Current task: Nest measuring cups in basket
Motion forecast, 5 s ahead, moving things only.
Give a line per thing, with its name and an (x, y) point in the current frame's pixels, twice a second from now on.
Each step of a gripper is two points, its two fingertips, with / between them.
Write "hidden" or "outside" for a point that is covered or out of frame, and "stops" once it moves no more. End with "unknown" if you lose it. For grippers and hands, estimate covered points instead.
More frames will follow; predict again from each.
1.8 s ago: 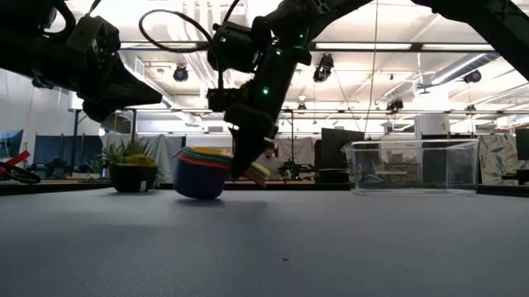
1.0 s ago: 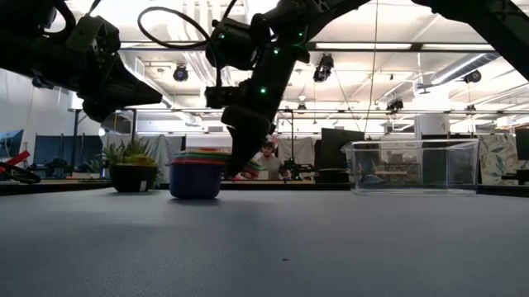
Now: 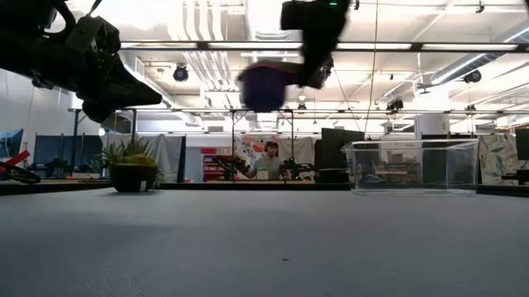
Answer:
stack of colorful nested measuring cups: (269, 86) (340, 94) (376, 132) (387, 163) (389, 166) (390, 169) (390, 171) (388, 171) (386, 172) stops
robot's left gripper: (160, 99)/(160, 99) (160, 100)/(160, 99) (160, 105)/(160, 105) (161, 107)/(161, 107) (161, 107)/(161, 107) (161, 107)/(161, 107) (161, 107)/(161, 107) (161, 108)/(161, 107) (161, 109)/(161, 109) (158, 111)/(158, 111) (159, 52)/(159, 51)
robot's right gripper: (297, 84)/(297, 86) (365, 87)/(364, 89) (400, 121)/(399, 120) (413, 155)/(410, 155) (418, 173)/(415, 173) (401, 129)/(400, 129) (389, 131)/(389, 131) (386, 155)/(386, 155) (374, 153)/(374, 153) (348, 98)/(348, 98) (368, 41)/(368, 41)

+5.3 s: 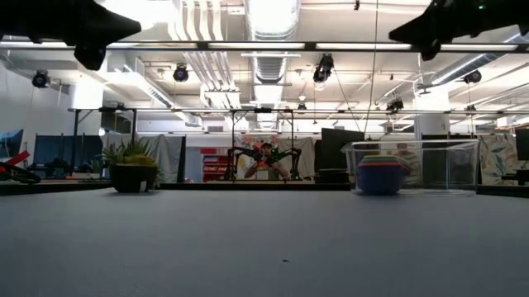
robot's left gripper: (143, 26)/(143, 26) (119, 15)/(119, 14) (119, 17)/(118, 17) (127, 44)/(127, 43) (129, 54)/(128, 54) (129, 57)/(129, 57) (129, 59)/(129, 59) (129, 56)/(129, 55) stops
robot's right gripper: (388, 32)/(388, 32) (418, 2)/(418, 2) (424, 12)/(424, 12) (413, 50)/(413, 50) (405, 79)/(405, 79) (405, 90)/(405, 90) (405, 102)/(405, 102) stops

